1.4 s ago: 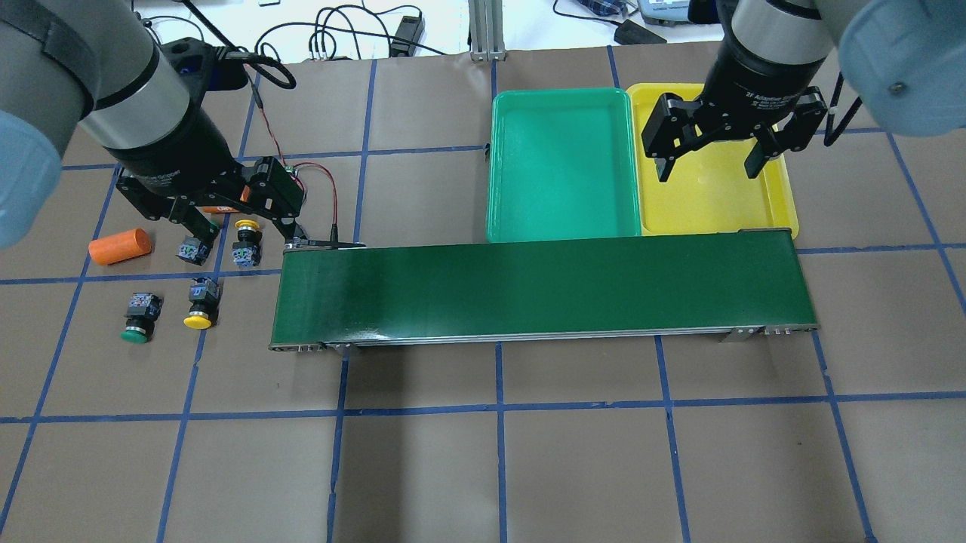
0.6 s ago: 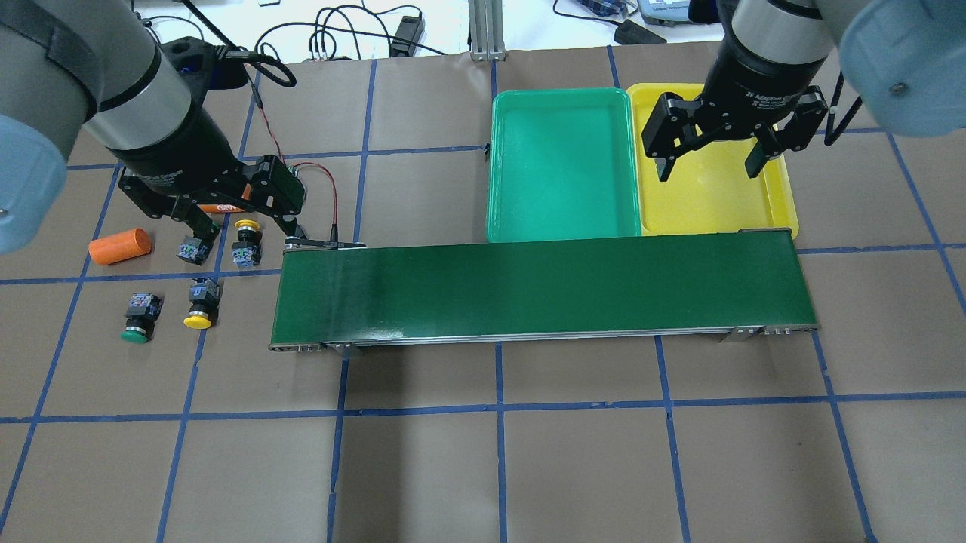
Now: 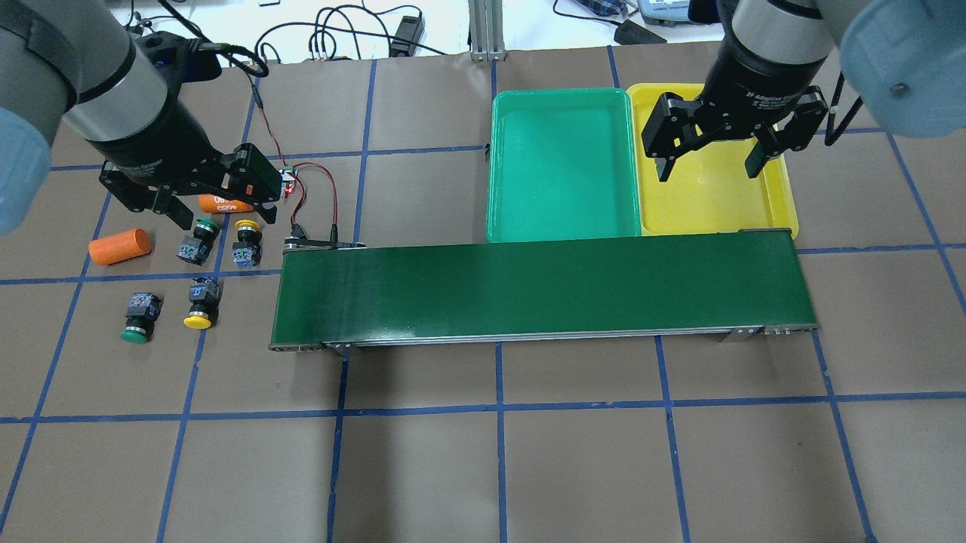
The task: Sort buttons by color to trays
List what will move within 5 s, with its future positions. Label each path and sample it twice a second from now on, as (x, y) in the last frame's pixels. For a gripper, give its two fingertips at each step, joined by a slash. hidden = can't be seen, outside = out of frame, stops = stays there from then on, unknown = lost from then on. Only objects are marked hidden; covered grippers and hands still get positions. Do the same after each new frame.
robot's left gripper: (181, 222)/(256, 214) (143, 228)/(216, 213) (187, 221)/(261, 213) (238, 222)/(310, 224) (238, 217)/(311, 221) (238, 216)/(310, 220) (229, 216)/(302, 221) (210, 218)/(282, 227) (134, 235)/(205, 230) (110, 233)/(175, 222) (86, 245)/(146, 235)

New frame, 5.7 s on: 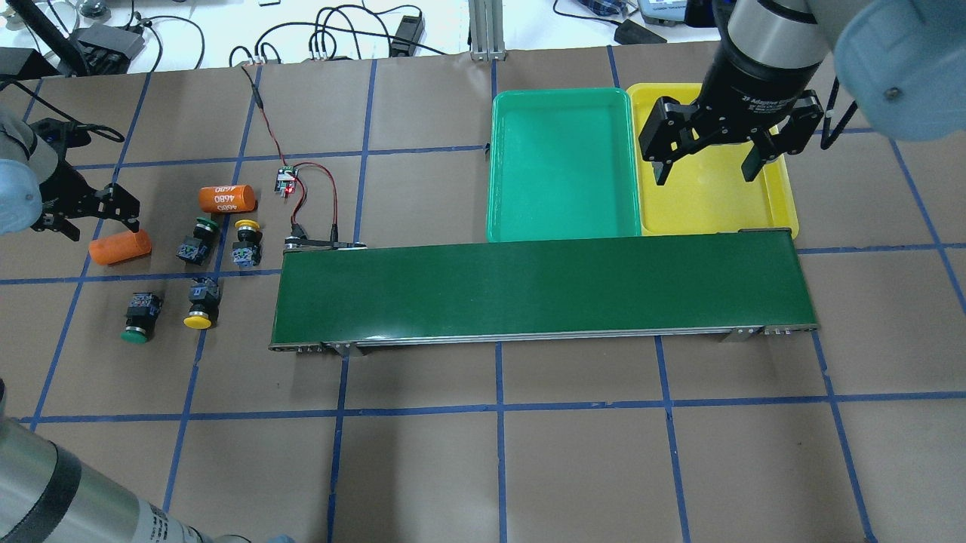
plain orange cylinder: (121, 246) (121, 246) (121, 246) (121, 246) (121, 246) (121, 246) (123, 246) (124, 246) (124, 246) (116, 237) (142, 204)
robot's left gripper: (80, 236)/(135, 228) (86, 235)/(139, 227) (91, 238)/(143, 231) (91, 240)/(143, 232) (90, 242)/(142, 235) (91, 242)/(143, 235) (94, 244)/(146, 237) (93, 243)/(145, 236) (98, 246)/(147, 239) (95, 238)/(144, 234) (104, 201)/(155, 202)

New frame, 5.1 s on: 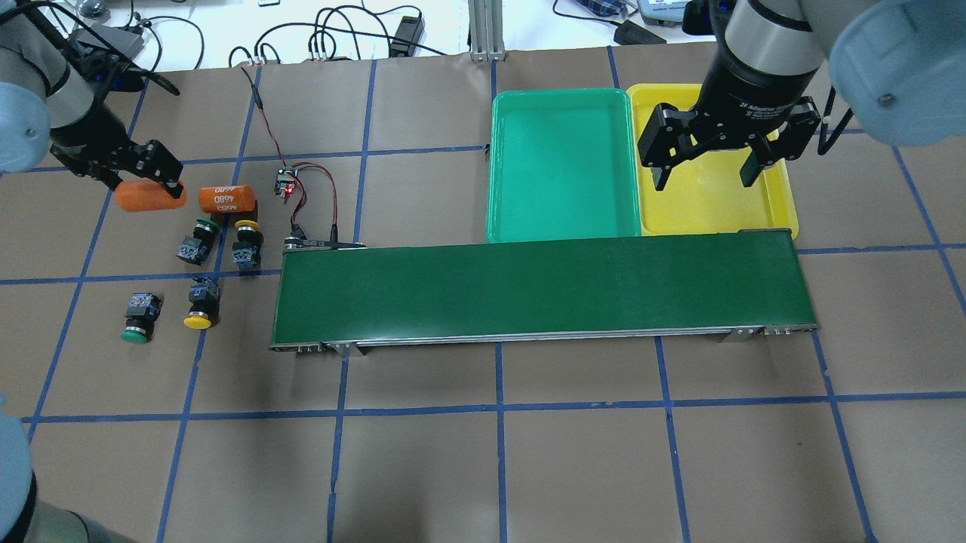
plain orange cylinder: (151, 195) (205, 223) (259, 251) (302, 273) (305, 277) (303, 284) (309, 289) (324, 291) (338, 291) (346, 291) (361, 290)
robot's left gripper: (123, 192)/(175, 195) (219, 215)/(273, 219) (251, 271)/(304, 274) (280, 268)/(332, 271) (279, 273)/(332, 277) (278, 280)/(331, 285) (280, 284)/(335, 290) (260, 238)/(320, 243) (193, 183)/(253, 182) (186, 153)/(241, 156) (181, 161)/(231, 162)
robot's right gripper: (660, 183)/(740, 181) (660, 182)/(741, 180) (665, 180)/(746, 179) (676, 178)/(759, 176) (663, 197)/(739, 196) (651, 213)/(719, 204) (657, 229)/(711, 203) (699, 253)/(733, 212) (781, 271)/(796, 224) (795, 289)/(795, 237) (783, 287)/(777, 231)

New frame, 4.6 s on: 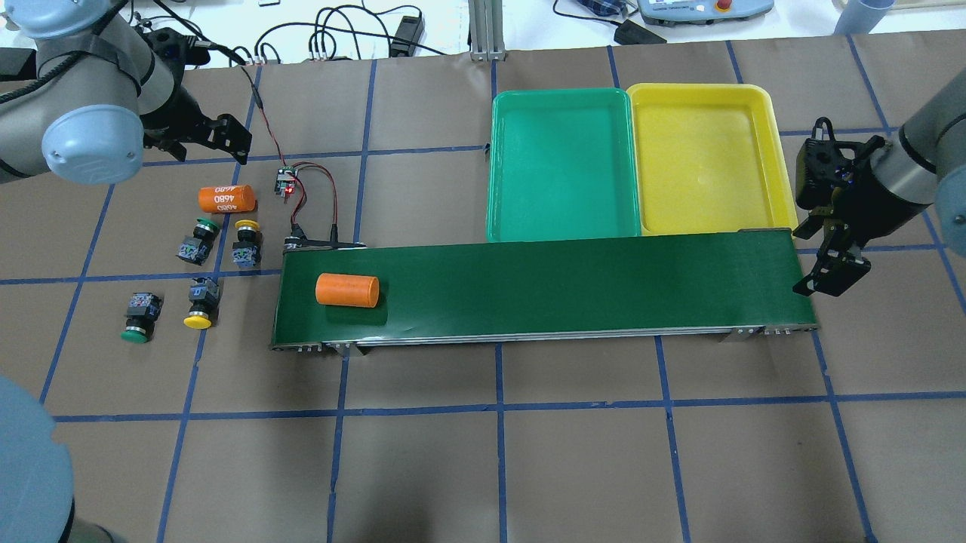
plain orange cylinder: (347, 291) (363, 290) (377, 290) (389, 289) (403, 288) (415, 287) (427, 287) (439, 286) (451, 285) (462, 284) (476, 284)
orange cylinder labeled 4680: (228, 199) (228, 199) (228, 199) (228, 199) (228, 199) (228, 199) (228, 199) (229, 201) (224, 197) (215, 194) (257, 248)
robot's left gripper: (185, 152)/(239, 155) (181, 161)/(231, 163) (192, 174)/(240, 175) (196, 179)/(243, 180) (198, 183)/(245, 183) (201, 188)/(247, 188) (203, 191)/(250, 192) (207, 197)/(252, 198) (206, 198)/(248, 199) (187, 187)/(235, 188) (232, 245)/(285, 244)
robot's right gripper: (793, 289)/(792, 236) (781, 286)/(775, 230) (756, 289)/(743, 233) (717, 298)/(701, 243) (716, 299)/(699, 245) (715, 299)/(699, 244) (715, 293)/(701, 238) (715, 291)/(702, 235) (726, 258)/(713, 201) (724, 235)/(713, 178) (723, 211)/(713, 159)

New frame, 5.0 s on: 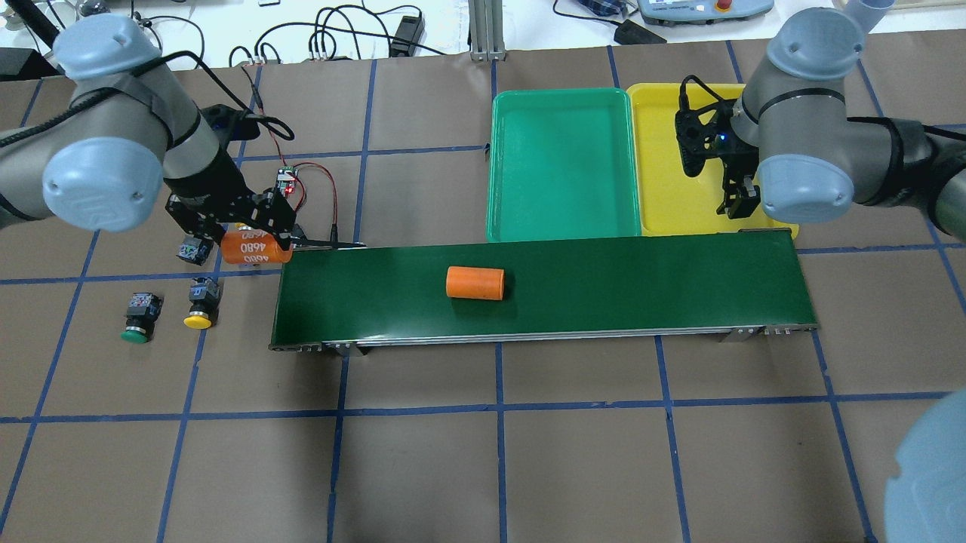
plain orange cylinder: (475, 284) (488, 282) (501, 282) (515, 282) (526, 281) (542, 281) (555, 281) (569, 279) (584, 279) (596, 278) (606, 278)
orange cylinder labeled 4680: (257, 247) (293, 272) (311, 276) (326, 277) (337, 278) (351, 278) (365, 277) (378, 276) (392, 276) (404, 276) (414, 275)
robot's left gripper: (231, 244)/(284, 243) (271, 273)/(322, 273) (285, 275)/(336, 277) (284, 267)/(339, 269) (226, 216)/(288, 217) (172, 211)/(230, 210) (191, 217)/(244, 217) (216, 234)/(264, 231) (228, 244)/(275, 241) (229, 252)/(256, 249) (222, 233)/(244, 231)
robot's right gripper: (723, 211)/(713, 160) (704, 241)/(684, 195) (688, 214)/(670, 165) (690, 221)/(674, 173) (691, 234)/(676, 187) (682, 249)/(668, 203) (696, 293)/(682, 237) (716, 316)/(699, 255) (713, 265)/(697, 208) (701, 262)/(682, 210) (700, 282)/(682, 230)

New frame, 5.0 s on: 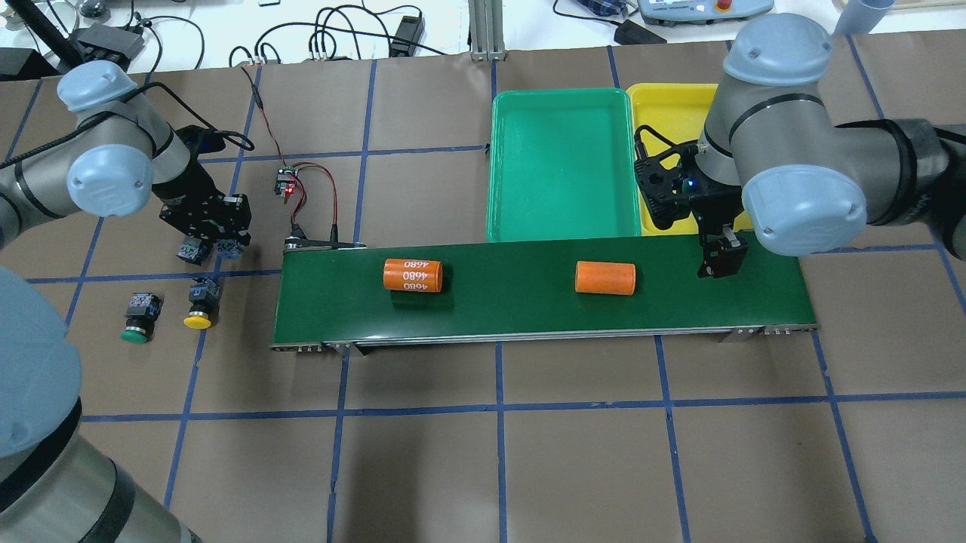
plain orange cylinder: (605, 278) (623, 278) (635, 277) (647, 276) (658, 276) (672, 275) (685, 275) (698, 274) (712, 273) (725, 273) (741, 272)
orange cylinder labeled 4680: (414, 275) (430, 275) (442, 274) (453, 274) (465, 273) (478, 273) (491, 273) (504, 273) (517, 272) (530, 271) (543, 271)
yellow push button: (231, 234) (243, 217) (262, 237) (283, 260) (302, 281) (313, 285) (323, 289) (336, 289) (349, 289) (362, 288) (376, 288)
robot's left gripper: (222, 234)/(245, 232) (237, 219)/(262, 217) (276, 268)/(302, 265) (293, 276)/(318, 276) (295, 291)/(320, 292) (279, 289)/(324, 290) (256, 265)/(313, 268) (205, 254)/(265, 257) (165, 253)/(225, 255) (147, 258)/(206, 259) (157, 265)/(210, 265)
robot's right gripper: (700, 282)/(682, 229) (700, 294)/(686, 241) (690, 290)/(676, 237) (686, 289)/(674, 237) (719, 284)/(708, 232) (730, 283)/(718, 231) (733, 282)/(722, 230) (741, 279)/(729, 228) (742, 288)/(728, 236) (724, 299)/(712, 247) (685, 293)/(677, 241)

